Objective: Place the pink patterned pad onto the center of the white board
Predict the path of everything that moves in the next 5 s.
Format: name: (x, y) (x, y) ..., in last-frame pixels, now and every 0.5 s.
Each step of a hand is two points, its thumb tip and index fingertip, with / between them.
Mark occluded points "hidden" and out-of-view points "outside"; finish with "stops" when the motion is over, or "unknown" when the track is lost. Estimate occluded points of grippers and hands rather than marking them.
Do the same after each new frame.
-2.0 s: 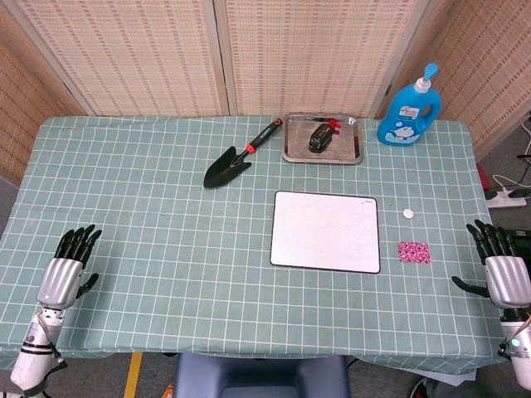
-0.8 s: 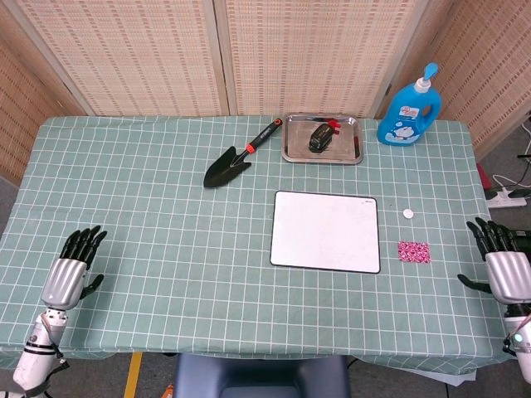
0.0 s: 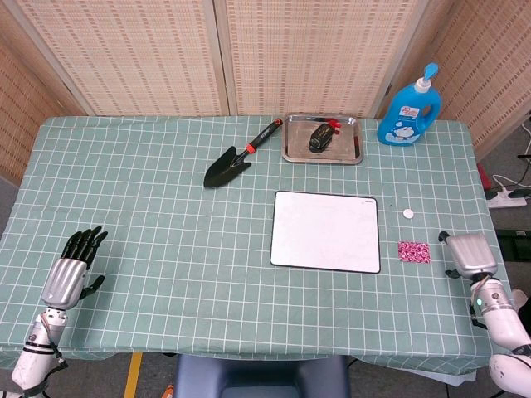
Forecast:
pink patterned pad: (414, 252) (414, 252) (414, 252) (414, 252) (414, 252) (414, 252) (413, 253) (406, 249) (368, 231) (337, 229) (330, 233)
right robot hand: (446, 272)/(440, 240) (429, 265)/(426, 243) (426, 269)/(425, 244) (421, 267)/(419, 240) (418, 266)/(417, 240) (418, 266)/(417, 242) (417, 265)/(417, 243) (411, 261)/(411, 240) (373, 243)/(373, 222) (342, 240)/(341, 219) (339, 242)/(334, 213)

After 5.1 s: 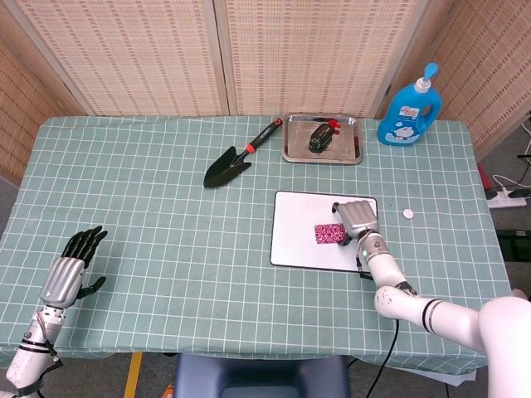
right robot hand: (340, 243)/(334, 211) (393, 226)/(392, 201) (411, 226)/(411, 207) (417, 223)/(419, 204) (415, 223)/(418, 206) (412, 222)/(416, 205) (409, 220)/(413, 204) (406, 220)/(410, 205) (405, 221)/(408, 206) stops

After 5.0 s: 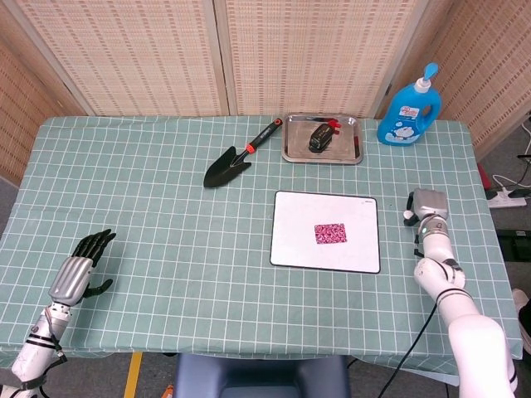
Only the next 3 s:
white round magnet: (408, 214) (399, 210) (368, 210) (344, 224) (336, 229) stops
left robot hand: (111, 280)/(115, 234) (112, 280)/(116, 233) (110, 278)/(112, 230) stops
right robot hand: (405, 221)/(407, 209) (397, 218)/(399, 205) (366, 219)/(367, 205) (343, 233)/(342, 219) (335, 237)/(334, 223) (334, 240)/(329, 220) (358, 232)/(352, 201)

